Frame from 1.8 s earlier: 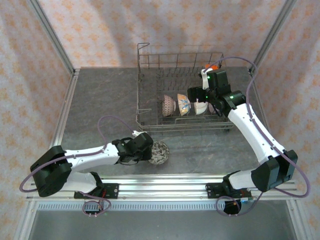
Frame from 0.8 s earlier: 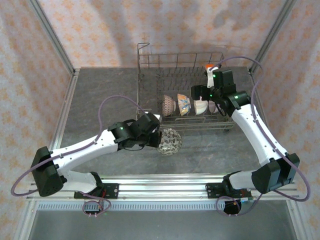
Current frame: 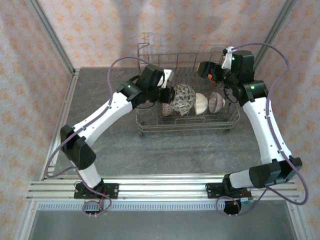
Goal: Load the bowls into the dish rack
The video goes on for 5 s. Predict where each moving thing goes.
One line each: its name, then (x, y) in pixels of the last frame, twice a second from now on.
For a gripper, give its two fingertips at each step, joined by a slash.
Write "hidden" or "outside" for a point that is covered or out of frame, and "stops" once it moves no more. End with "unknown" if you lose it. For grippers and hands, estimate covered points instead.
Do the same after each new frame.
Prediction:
pink bowl with black floral interior: (182, 98) (185, 80) (188, 71) (188, 68) (189, 68) (188, 67) (188, 67) (188, 66) (188, 67) (189, 68) (187, 86)
robot's left gripper: (173, 95)/(174, 95) (176, 79)/(177, 79) (183, 72)/(183, 72) (184, 70)/(184, 70) (184, 70)/(184, 70) (182, 69)/(183, 69) (183, 69)/(183, 69) (183, 69)/(183, 68) (183, 70)/(183, 69) (182, 68)/(185, 65) (171, 68)/(177, 65)
robot's right gripper: (201, 67)/(218, 71) (191, 65)/(205, 71) (188, 66)/(200, 72) (187, 66)/(195, 71) (187, 67)/(194, 71) (186, 66)/(194, 72) (187, 65)/(194, 70) (187, 63)/(194, 69) (188, 64)/(194, 70) (189, 66)/(196, 71) (192, 59)/(199, 62)

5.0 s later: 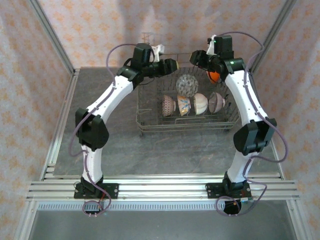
robot's left gripper: (171, 68)/(177, 65) (159, 64)/(164, 62) (166, 77)/(174, 77) (174, 80)/(182, 85) (168, 81)/(176, 84) (160, 69)/(169, 71) (157, 75)/(166, 77) (159, 82)/(168, 85) (160, 83)/(170, 86) stops
robot's right gripper: (192, 59)/(199, 62) (187, 65)/(195, 67) (193, 75)/(204, 78) (191, 71)/(203, 75) (183, 80)/(193, 78) (186, 89)/(190, 85) (186, 91)/(190, 87) (186, 93)/(189, 89) (183, 91)/(183, 90) (182, 89)/(182, 89) (183, 88)/(183, 87)

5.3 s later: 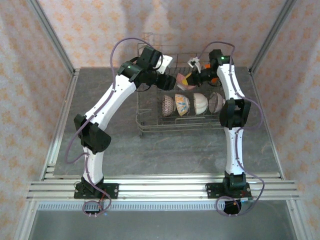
pink bowl with black floral interior: (186, 82) (184, 79) (185, 82) (186, 88) (187, 94) (186, 97) (184, 99) (182, 98) (182, 97) (182, 96) (182, 92)
robot's left gripper: (163, 80)/(173, 84) (162, 71)/(171, 78) (163, 78)/(167, 88) (164, 80)/(165, 91) (167, 84)/(166, 95) (170, 85)/(168, 96) (173, 91)/(170, 102) (176, 99)/(172, 108) (175, 102)/(173, 106) stops
robot's right gripper: (183, 82)/(183, 82) (181, 81)/(181, 80) (181, 85)/(181, 84) (184, 96)/(184, 95) (184, 102)/(183, 101) (185, 105)/(185, 104) (183, 107)/(183, 106) (182, 107)/(182, 106) (181, 108)/(181, 107) (182, 108)/(182, 107) (186, 110)/(180, 91)

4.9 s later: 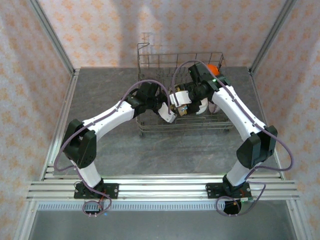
pink bowl with black floral interior: (182, 94) (181, 86) (183, 77) (185, 69) (187, 61) (188, 64) (189, 68) (190, 71) (190, 71) (189, 70) (191, 68)
robot's left gripper: (174, 104)/(174, 104) (178, 96)/(177, 97) (179, 82)/(179, 82) (183, 70)/(184, 70) (187, 70)/(187, 71) (188, 71)/(189, 72) (190, 75)/(191, 76) (190, 78)/(190, 78) (190, 75)/(192, 79) (186, 71)/(192, 82) (174, 65)/(184, 76)
robot's right gripper: (185, 109)/(180, 94) (186, 98)/(189, 77) (184, 66)/(200, 57) (191, 47)/(203, 54) (184, 55)/(195, 63) (184, 60)/(194, 66) (183, 64)/(195, 70) (185, 67)/(194, 72) (184, 69)/(193, 73) (183, 68)/(193, 73) (186, 65)/(196, 69)

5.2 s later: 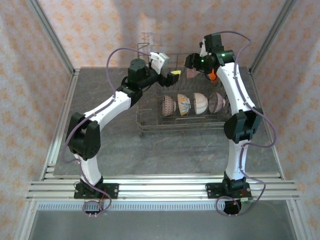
pink bowl with black floral interior: (193, 67) (195, 67) (197, 66) (199, 65) (200, 66) (200, 67) (198, 68) (198, 68) stops
robot's left gripper: (168, 60)/(179, 71) (150, 58)/(164, 64) (148, 68)/(163, 73) (146, 74)/(160, 78) stops
robot's right gripper: (188, 64)/(198, 67) (189, 66)/(200, 65) (191, 66)/(201, 64) (192, 66)/(202, 64) (194, 66)/(204, 64) (193, 67)/(203, 64) (192, 70)/(202, 67) (191, 70)/(201, 67) stops

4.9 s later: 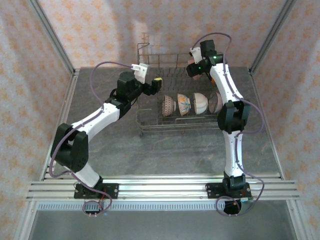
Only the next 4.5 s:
pink bowl with black floral interior: (197, 70) (196, 73) (195, 75) (195, 75) (194, 75) (194, 75) (194, 75) (194, 74) (194, 74) (189, 74)
robot's left gripper: (145, 73)/(159, 79) (145, 74)/(159, 79) (144, 74)/(158, 79) (144, 74)/(158, 79) (144, 74)/(159, 78) (134, 75)/(151, 77) (103, 85)/(123, 82) (99, 92)/(119, 89) (98, 96)/(117, 93) (97, 102)/(115, 99)
robot's right gripper: (191, 72)/(200, 67) (189, 75)/(198, 71) (189, 76)/(198, 73) (189, 75)/(202, 71) (192, 64)/(207, 59) (184, 78)/(201, 72) (220, 92)/(241, 93) (252, 94)/(269, 104) (241, 102)/(256, 111) (230, 105)/(246, 111)

